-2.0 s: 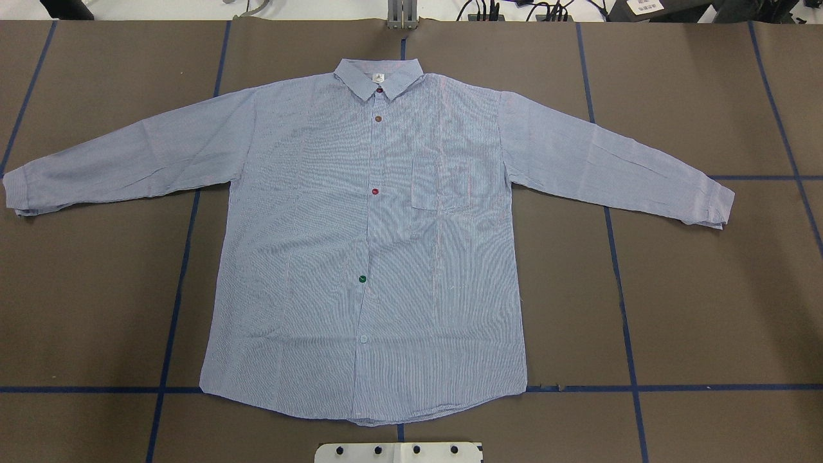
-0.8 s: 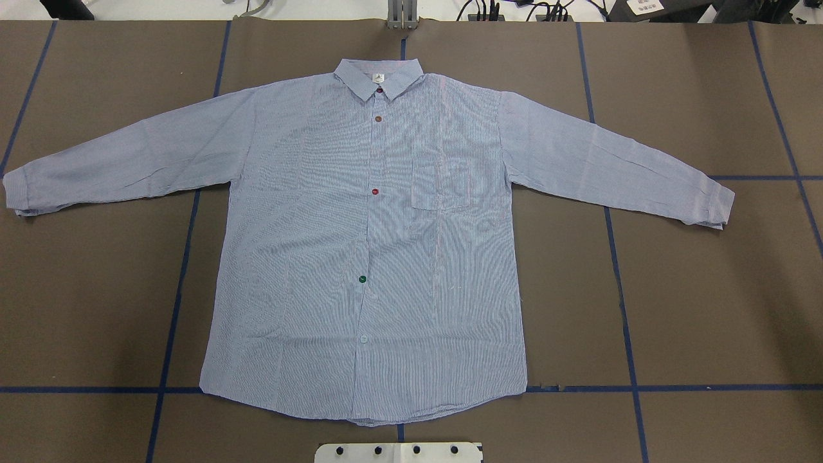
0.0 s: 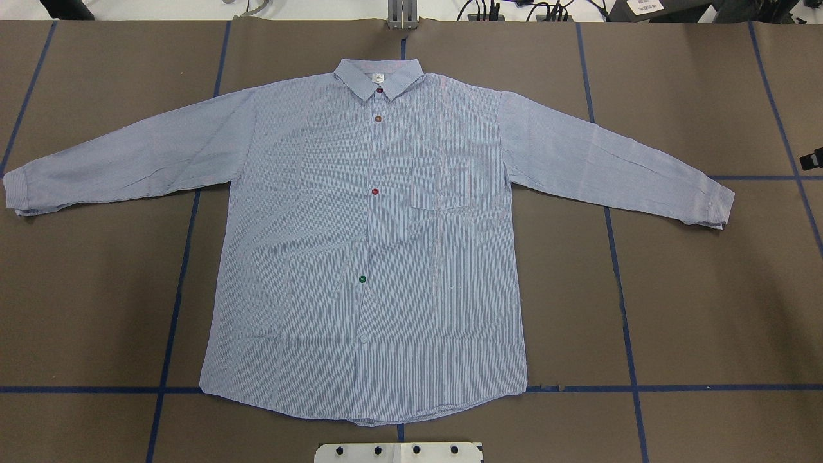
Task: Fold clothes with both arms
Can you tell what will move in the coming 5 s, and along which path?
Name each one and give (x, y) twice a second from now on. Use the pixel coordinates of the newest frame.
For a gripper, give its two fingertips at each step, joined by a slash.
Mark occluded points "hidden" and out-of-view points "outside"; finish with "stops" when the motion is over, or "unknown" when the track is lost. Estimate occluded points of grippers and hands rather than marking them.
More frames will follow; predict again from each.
light blue striped shirt: (368, 229) (368, 229) (368, 229) (368, 229) (368, 229) (368, 229) (368, 229) (365, 228) (355, 229) (343, 232) (337, 234)
robot's right gripper: (803, 164)/outside (731, 187)/(773, 186) (715, 210)/(756, 214) (700, 218)/(733, 221) (702, 218)/(731, 221) (706, 218)/(728, 220) (711, 215)/(712, 215) (692, 185)/(692, 185) (559, 131)/(559, 131) (404, 105)/(404, 105) (322, 126)/(322, 126)

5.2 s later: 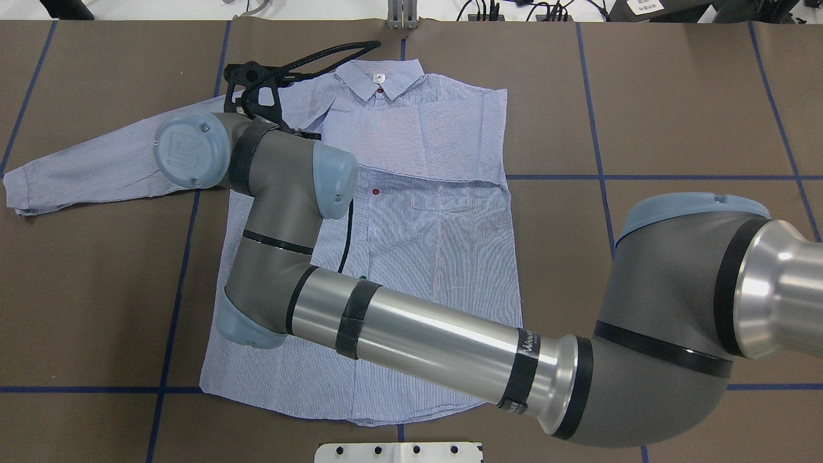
robot's left gripper: outside outside outside outside outside outside/(7, 188) outside/(21, 209) outside/(30, 213) (12, 208)/(37, 215) (26, 210)/(33, 211) (50, 201)/(51, 201)
robot's right gripper: (299, 137)/(300, 137) (273, 139)/(296, 141) (288, 87)/(340, 91) (395, 53)/(449, 51) (569, 62)/(622, 50) (696, 94)/(748, 81) (716, 94)/(768, 82) stops

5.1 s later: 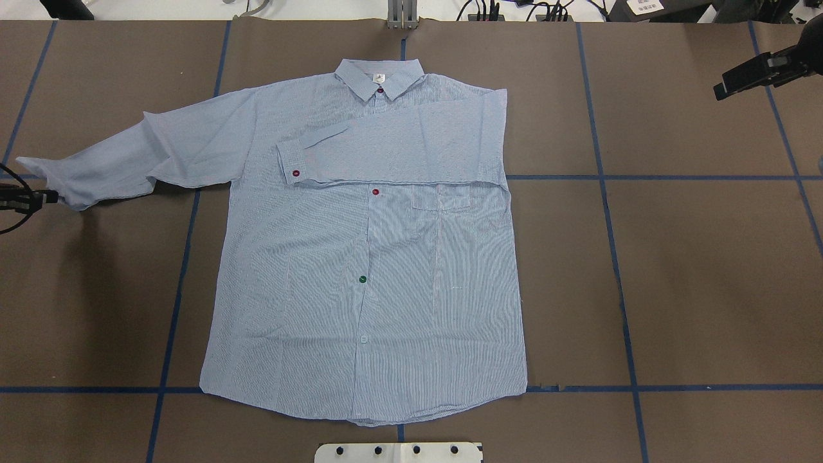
light blue striped shirt: (339, 235) (352, 238) (363, 241) (368, 244) stops
robot's left gripper: (56, 196)/(57, 196) (120, 139)/(121, 139) (283, 118)/(284, 118) (372, 105)/(373, 105) (408, 114)/(410, 114) (429, 150)/(432, 150) (433, 170)/(460, 170) (384, 182)/(431, 190) (291, 207)/(340, 222) (206, 260)/(256, 271) (196, 337)/(246, 341)
robot's right gripper: (718, 93)/(770, 81) (719, 95)/(771, 83) (718, 97)/(771, 85) (718, 97)/(771, 85) (718, 97)/(771, 85) (718, 97)/(771, 85) (717, 97)/(769, 86) (667, 116)/(721, 110) (599, 181)/(654, 183) (586, 272)/(645, 279) (570, 313)/(628, 321)

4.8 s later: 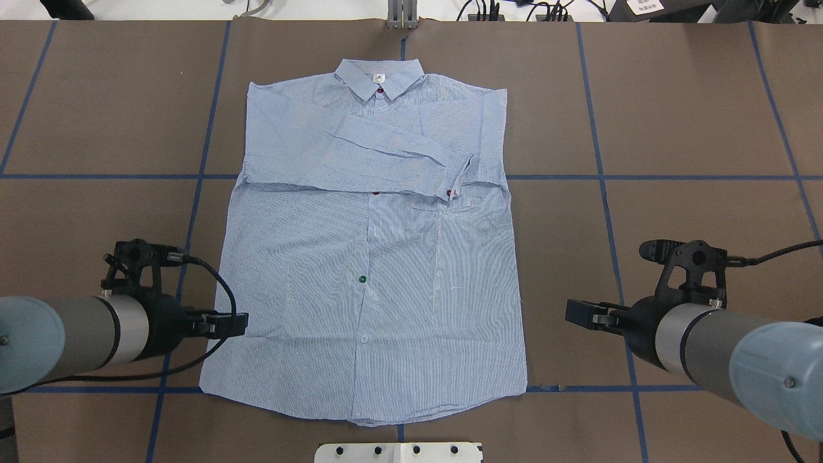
robot's left gripper: (197, 310)/(247, 317) (192, 354)/(238, 357) (190, 373)/(234, 376) (198, 386)/(232, 387) (196, 387)/(228, 389) (200, 387)/(230, 389) (200, 387)/(230, 389) (205, 387)/(229, 389) (219, 384)/(219, 385) (228, 381)/(229, 381) (233, 381)/(233, 381)
robot's right gripper: (574, 305)/(632, 314) (569, 314)/(627, 323) (568, 315)/(626, 324) (568, 316)/(625, 324) (567, 316)/(625, 324) (568, 316)/(626, 324) (568, 316)/(626, 324) (567, 316)/(625, 324) (565, 318)/(622, 326) (537, 337)/(587, 352) (504, 357)/(546, 373)

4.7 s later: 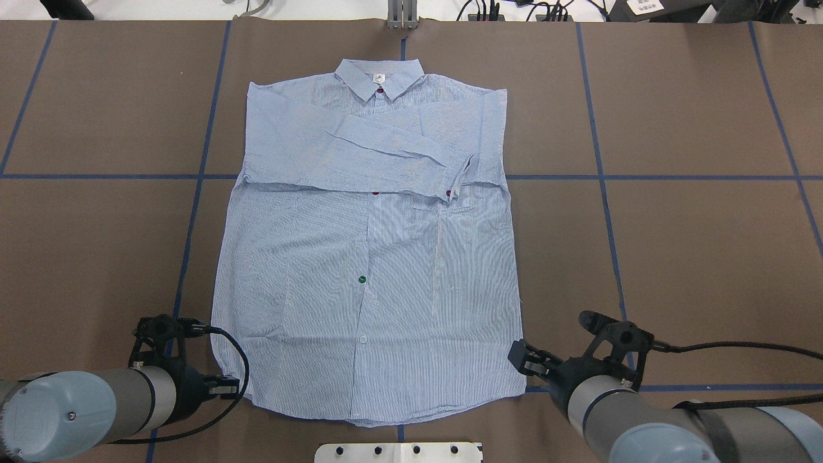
light blue striped shirt: (372, 247) (372, 247) (372, 247) (372, 247) (372, 247) (373, 247) (374, 250) (378, 292) (375, 310) (373, 263) (375, 246)
robot's left gripper: (230, 381)/(231, 381) (234, 381)/(235, 381) (236, 380)/(237, 380) (236, 380)/(237, 380) (237, 381)/(237, 381) (237, 381)/(238, 381) (248, 380)/(249, 380) (215, 400)/(216, 401) (187, 377)/(188, 377) (230, 272)/(231, 272) (248, 211)/(249, 211)
robot's right gripper: (522, 344)/(569, 361) (503, 362)/(542, 377) (508, 369)/(538, 380) (505, 373)/(530, 382) (507, 374)/(530, 382) (516, 376)/(521, 377) (519, 347)/(519, 347) (572, 336)/(572, 336) (585, 312)/(585, 312) (531, 239)/(531, 239) (510, 172)/(510, 172)

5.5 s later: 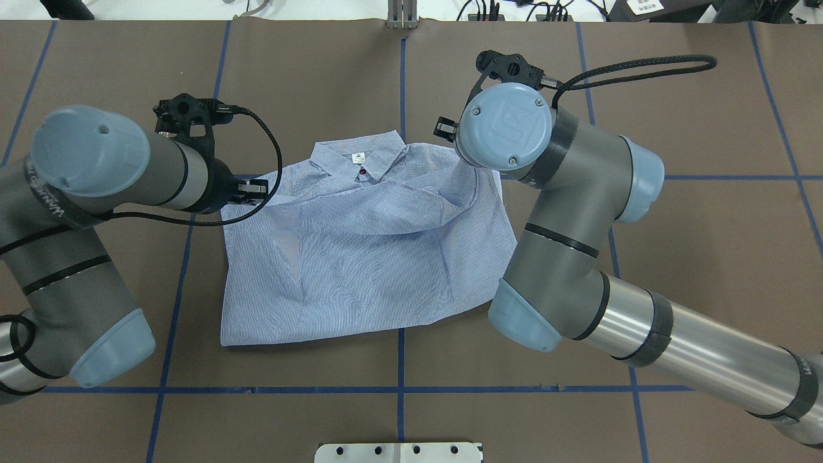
light blue striped shirt: (370, 240) (367, 233) (365, 228) stops
robot's left gripper: (253, 198)/(254, 198) (259, 176)/(260, 176) (252, 155)/(253, 155) (252, 150)/(253, 150) (249, 156)/(250, 156) (239, 159)/(240, 159) (229, 167)/(230, 167) (215, 161)/(244, 167) (183, 196)/(229, 204) (211, 268)/(257, 271) (216, 285)/(248, 286)
robot's right gripper: (470, 143)/(471, 143) (464, 114)/(464, 114) (466, 108)/(467, 108) (447, 88)/(447, 88) (459, 110)/(459, 110) (475, 130)/(475, 130) (479, 134)/(479, 134) (464, 121)/(490, 125) (484, 107)/(534, 110) (495, 111)/(545, 113) (494, 112)/(545, 114)

